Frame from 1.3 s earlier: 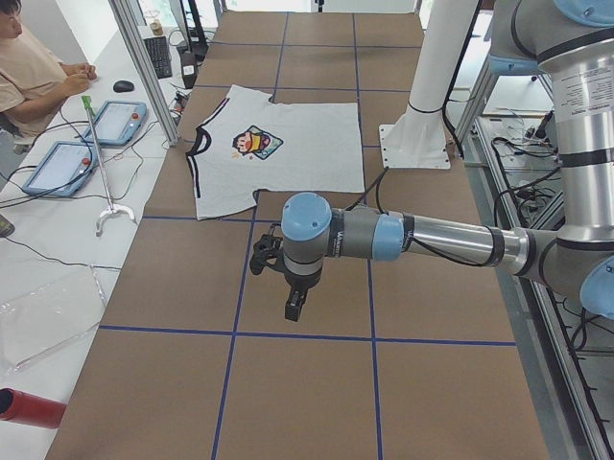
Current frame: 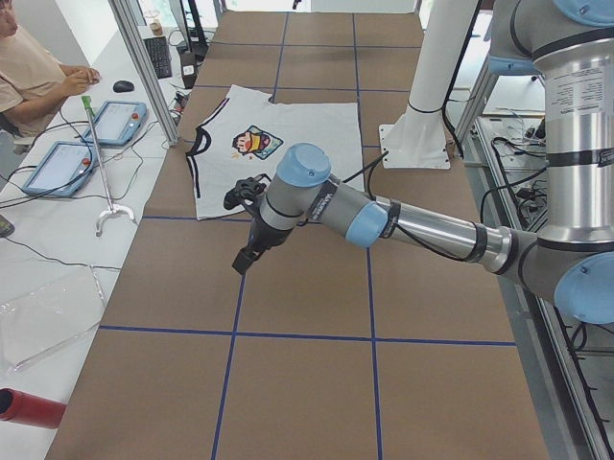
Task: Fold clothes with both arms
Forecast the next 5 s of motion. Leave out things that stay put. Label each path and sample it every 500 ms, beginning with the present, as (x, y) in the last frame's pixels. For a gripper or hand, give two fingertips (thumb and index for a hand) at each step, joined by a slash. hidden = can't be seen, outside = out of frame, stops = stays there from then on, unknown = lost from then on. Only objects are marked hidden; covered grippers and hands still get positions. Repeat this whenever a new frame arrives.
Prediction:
hand on the left: (86, 72)/(94, 80) (72, 62)/(76, 66) (57, 52)/(59, 52) (43, 42)/(41, 38) (39, 42)/(37, 38) (36, 44)/(34, 40) (34, 45)/(31, 42) (34, 46)/(31, 44) (35, 48)/(32, 47) (31, 43)/(27, 39) (25, 38)/(21, 28)
hand on the right: (91, 71)/(98, 77) (73, 61)/(75, 66) (55, 51)/(53, 54) (36, 41)/(30, 43) (31, 61)/(23, 65) (27, 84)/(18, 90) (23, 105)/(13, 114) stops
robot's left gripper: (240, 272)/(264, 249) (198, 260)/(225, 238) (197, 258)/(223, 236) (202, 259)/(228, 236) (208, 260)/(234, 238) (209, 261)/(235, 239) stops
robot's right gripper: (293, 12)/(286, 3) (261, 22)/(255, 15) (240, 49)/(239, 44) (235, 81)/(237, 75) (236, 91)/(239, 85) (235, 91)/(238, 85) (233, 92)/(235, 87) (233, 92)/(235, 87) (233, 90)/(234, 89) (230, 85)/(230, 85) (229, 91)/(229, 91)

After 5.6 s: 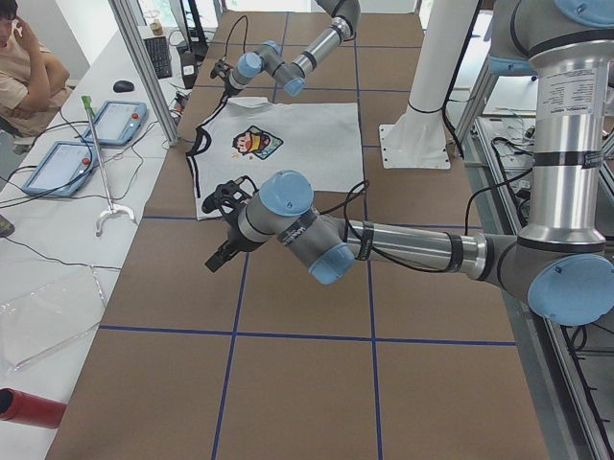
hand on the left: (21, 34)/(16, 21) (21, 34)/(16, 21) (25, 36)/(25, 27) (29, 41)/(34, 36) (33, 52)/(40, 51) (38, 64)/(45, 65) (42, 74)/(51, 79) (43, 74)/(52, 80) (47, 77)/(56, 83) (56, 82)/(65, 88) (69, 81)/(77, 83)
hand on the right: (24, 110)/(14, 116) (24, 110)/(14, 116) (24, 111)/(14, 116) (25, 109)/(17, 115) (33, 94)/(29, 102) (40, 80)/(41, 89) (47, 67)/(53, 77) (47, 68)/(53, 77) (51, 73)/(58, 82) (61, 80)/(68, 88) (73, 77)/(80, 82)
robot's left gripper: (213, 265)/(238, 242) (212, 266)/(238, 243) (209, 261)/(235, 239) (198, 238)/(218, 214) (191, 221)/(202, 198) (194, 217)/(198, 199) (199, 220)/(202, 205) (204, 220)/(206, 208) (204, 218)/(207, 207) (204, 209)/(205, 209) (204, 187)/(204, 187)
robot's right gripper: (222, 103)/(223, 102) (219, 107)/(220, 106) (214, 103)/(220, 92) (223, 52)/(226, 42) (242, 21)/(241, 14) (248, 16)/(246, 10) stops

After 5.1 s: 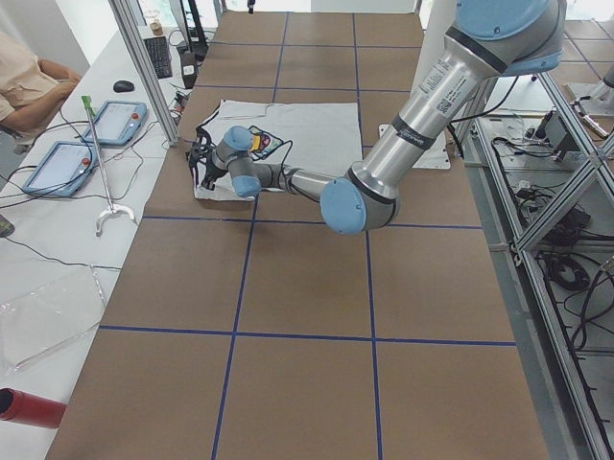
robot's left gripper: (205, 183)/(205, 182) (215, 165)/(215, 164) (217, 162)/(217, 161) (227, 160)/(231, 144) (255, 151)/(260, 131) (308, 162)/(310, 140) (344, 176)/(341, 158) (354, 186)/(350, 173) (357, 194)/(353, 181) stops
robot's right gripper: (251, 16)/(250, 10) (253, 16)/(251, 11) (254, 17)/(253, 11) (257, 21)/(256, 15) (283, 50)/(284, 42) (319, 70)/(321, 64) (340, 79)/(343, 75) (344, 82)/(348, 78) stops

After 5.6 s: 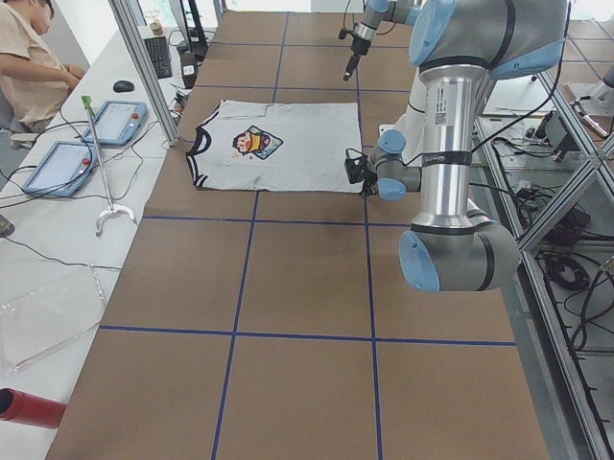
hand on the left: (75, 77)/(82, 81) (92, 79)/(101, 80) (110, 81)/(119, 78) (116, 81)/(125, 80) (122, 81)/(131, 83) (125, 81)/(134, 84) (125, 81)/(134, 84) (125, 81)/(134, 84) (125, 81)/(134, 84) (125, 81)/(134, 84) (116, 82)/(125, 85)
robot's left gripper: (361, 194)/(358, 182) (362, 194)/(359, 182) (362, 193)/(359, 183) (362, 193)/(359, 184) (361, 190)/(360, 188) (360, 187)/(360, 187) (358, 173)/(358, 173) (354, 165)/(354, 164) (352, 162)/(352, 161) stops
robot's right gripper: (345, 82)/(348, 78) (345, 82)/(348, 78) (345, 82)/(348, 78) (345, 82)/(348, 78) (345, 82)/(348, 78) (345, 82)/(348, 78) (344, 85)/(349, 82) (344, 94)/(351, 91) (348, 102)/(355, 99) (350, 104)/(357, 101) (350, 108)/(356, 105)

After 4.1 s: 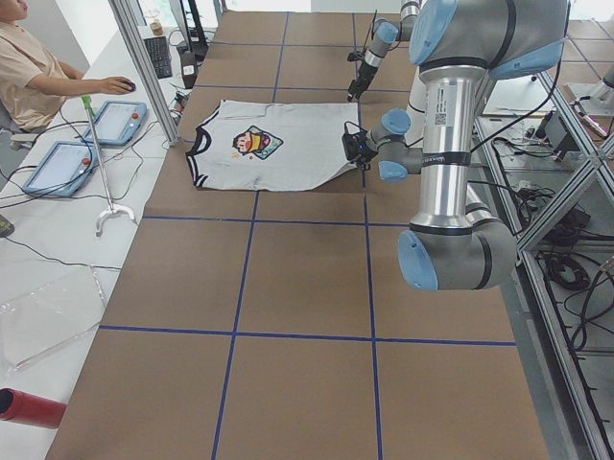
white printed T-shirt: (276, 146) (276, 146) (276, 145) (276, 145) (277, 145) (286, 144) (294, 143) (282, 145) (273, 146) (271, 147) (268, 147)
hand on the left: (125, 81)/(134, 84) (125, 81)/(134, 84) (112, 83)/(121, 85) (91, 85)/(98, 87) (71, 87)/(77, 88) stops
robot's left gripper: (352, 162)/(352, 161) (350, 162)/(350, 162) (350, 163)/(350, 162) (350, 163)/(350, 163) (352, 160)/(352, 160) (373, 135)/(373, 135) (345, 134)/(344, 133) (292, 144)/(292, 144) (254, 162)/(254, 162) (239, 177)/(239, 177) (233, 180)/(233, 179)
robot's right gripper: (349, 102)/(356, 100) (350, 104)/(357, 102) (350, 108)/(356, 106) (351, 108)/(352, 107) (352, 98)/(352, 98) (359, 64)/(360, 63) (339, 68)/(340, 68) (304, 78)/(304, 78) (282, 88)/(282, 88) (266, 94)/(266, 94) (260, 92)/(260, 92)

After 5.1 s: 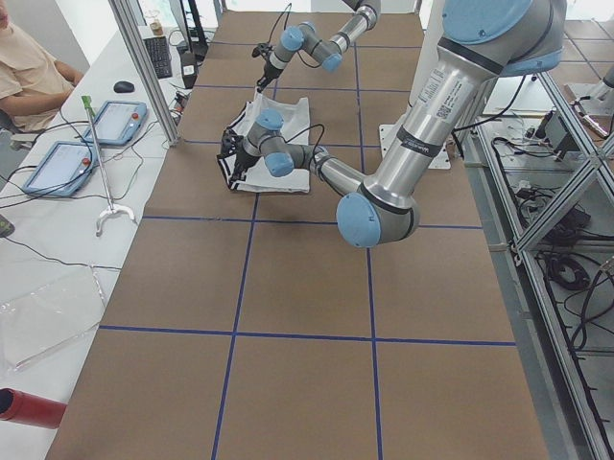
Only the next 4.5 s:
white printed T-shirt: (268, 148) (268, 148) (268, 148) (268, 148) (268, 148) (268, 148) (268, 148) (268, 148) (266, 151) (262, 161)
robot's left gripper: (233, 180)/(233, 180) (233, 183)/(233, 182) (234, 181)/(239, 165) (262, 183)/(268, 164) (291, 195)/(294, 175) (303, 192)/(305, 179) (305, 192)/(306, 181) (305, 187)/(305, 187) (304, 189)/(304, 189) (263, 206)/(263, 206)
robot's right gripper: (259, 93)/(260, 92) (256, 97)/(257, 96) (248, 93)/(256, 86) (249, 90)/(257, 81) (249, 89)/(258, 80) (249, 89)/(258, 80) (251, 89)/(259, 81) stops

